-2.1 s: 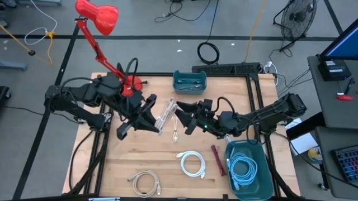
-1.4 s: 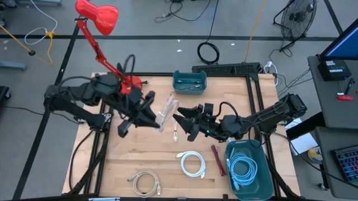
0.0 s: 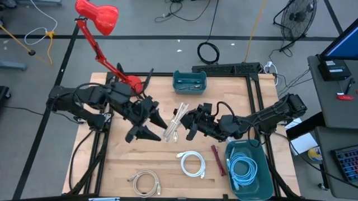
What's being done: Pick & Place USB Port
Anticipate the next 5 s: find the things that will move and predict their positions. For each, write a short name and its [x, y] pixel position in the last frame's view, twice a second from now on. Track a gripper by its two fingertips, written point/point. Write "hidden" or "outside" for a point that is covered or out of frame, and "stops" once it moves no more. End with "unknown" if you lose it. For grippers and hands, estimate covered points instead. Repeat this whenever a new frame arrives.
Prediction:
coiled beige cable: [176, 122] [202, 140] [228, 153] [241, 163] [245, 167] [243, 167] stops
robot's left gripper: [168, 129]/[160, 140] [156, 127]/[151, 139] [151, 129]/[148, 140] [148, 130]/[145, 141] [148, 129]/[145, 140] [148, 129]/[146, 140] [148, 128]/[146, 139] [148, 128]/[146, 139] [149, 127]/[147, 138] [151, 124]/[150, 135] [159, 114]/[161, 123]
robot's right gripper: [175, 111]/[175, 111] [205, 135]/[206, 135] [247, 156]/[248, 156] [253, 162]/[254, 162] [259, 164]/[260, 163] [254, 163]/[255, 163] [254, 168]/[255, 168] [253, 170]/[259, 168] [249, 163]/[255, 162] [225, 140]/[229, 140] [209, 114]/[212, 112]

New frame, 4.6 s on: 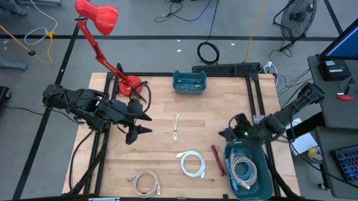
thin off-white USB cable: [176, 127] [176, 127] [176, 127] [176, 127] [176, 127] [176, 127] [175, 126] [173, 124] [172, 121] hidden [182, 86]
robot's left gripper: [152, 121]/[152, 132] [162, 114]/[164, 123] [167, 134]/[170, 143] [165, 121]/[172, 126] [170, 113]/[177, 117] [171, 120]/[177, 124] [172, 118]/[178, 122] [174, 122]/[175, 122] [176, 107]/[176, 107] [167, 78]/[167, 78] [181, 81]/[181, 81]
robot's right gripper: [219, 133]/[223, 132] [208, 108]/[210, 106] [203, 101]/[207, 99] [203, 112]/[207, 110] [205, 114]/[208, 112] [205, 117]/[208, 114] [204, 121]/[208, 118] [204, 123]/[207, 120] [195, 121]/[198, 118] [186, 103]/[187, 99] [186, 99]/[186, 95]

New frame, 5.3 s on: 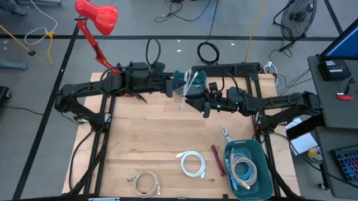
thin off-white USB cable: [187, 88] [188, 90] [190, 91] [190, 92] [193, 81] [199, 59] [189, 60] [187, 70] [189, 80] [190, 84] [191, 87]
robot's left gripper: [186, 82]/[186, 82] [187, 85]/[187, 85] [189, 85]/[189, 85] [190, 87]/[190, 87] [181, 85]/[183, 87] [170, 101]/[172, 105] [166, 108]/[169, 112] [161, 111]/[164, 116] stops
robot's right gripper: [186, 100]/[186, 96] [186, 99]/[186, 96] [186, 98]/[186, 97] [186, 98]/[186, 98] [188, 95]/[188, 95] [200, 66]/[200, 66] [190, 66]/[190, 66] [191, 77]/[192, 77] [193, 80]/[193, 80] [195, 86]/[195, 86] [194, 88]/[194, 86]

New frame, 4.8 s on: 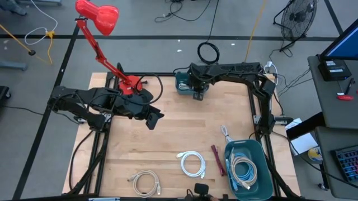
bundled white USB cable: [227, 135] [227, 135] [227, 135] [227, 135] [227, 135] [226, 134] [226, 134] [223, 134] [211, 120] [198, 87] [198, 68]
robot's left gripper: [161, 111]/[164, 115] [161, 111]/[164, 115] [159, 113]/[162, 118] [157, 117]/[159, 123] [157, 122]/[158, 129] [156, 126]/[157, 133] [155, 127]/[157, 134] [155, 127]/[157, 134] [156, 126]/[157, 133] [156, 124]/[157, 131] [158, 113]/[161, 119]
robot's right gripper: [195, 89]/[196, 88] [188, 81]/[189, 77] [190, 106]/[190, 102] [215, 119]/[219, 115] [225, 128]/[231, 123] [227, 137]/[233, 132] [225, 139]/[231, 134] [223, 137]/[224, 137] [208, 125]/[209, 125] [194, 84]/[195, 84] [196, 67]/[196, 67]

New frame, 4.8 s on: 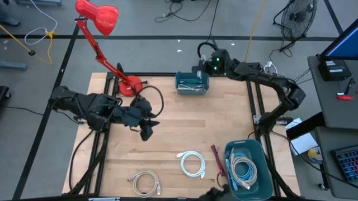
bundled white USB cable: [201, 67] [194, 70] [191, 75] [193, 82] [193, 85] [193, 87] stops
robot's left gripper: [157, 117]/[160, 124] [158, 110]/[161, 115] [155, 109]/[159, 114] [155, 109]/[159, 114] [155, 108]/[159, 114] [155, 109]/[159, 113] [155, 107]/[159, 112] [156, 109]/[159, 114] [151, 130]/[151, 136] [137, 168]/[135, 175] [150, 168]/[148, 175]
robot's right gripper: [199, 67]/[199, 67] [190, 70]/[191, 70] [191, 80]/[191, 79] [193, 82]/[193, 82] [195, 88]/[195, 88] [194, 89]/[195, 87] [187, 80]/[189, 74] [184, 71]/[187, 65] [188, 123]/[190, 116] [191, 139]/[194, 134] [190, 142]/[193, 137]

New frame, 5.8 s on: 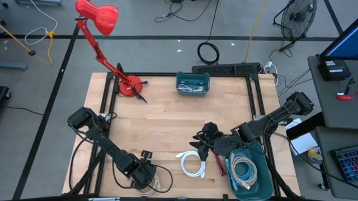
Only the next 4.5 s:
coiled beige cable: [145, 183] [150, 176] [154, 132] [164, 109] [166, 109] stops
robot's left gripper: [148, 168]/[146, 174] [148, 164]/[148, 166] [148, 126]/[149, 127] [157, 103]/[158, 104] [161, 102]/[162, 103] [161, 101]/[162, 102] [159, 101]/[161, 102] [159, 102]/[160, 102] [163, 101]/[165, 102] [159, 100]/[161, 101]
robot's right gripper: [190, 143]/[193, 138] [190, 143]/[193, 138] [189, 128]/[193, 126] [179, 117]/[183, 113] [175, 114]/[177, 111] [172, 110]/[175, 108] [171, 107]/[174, 106] [170, 108]/[173, 107] stops

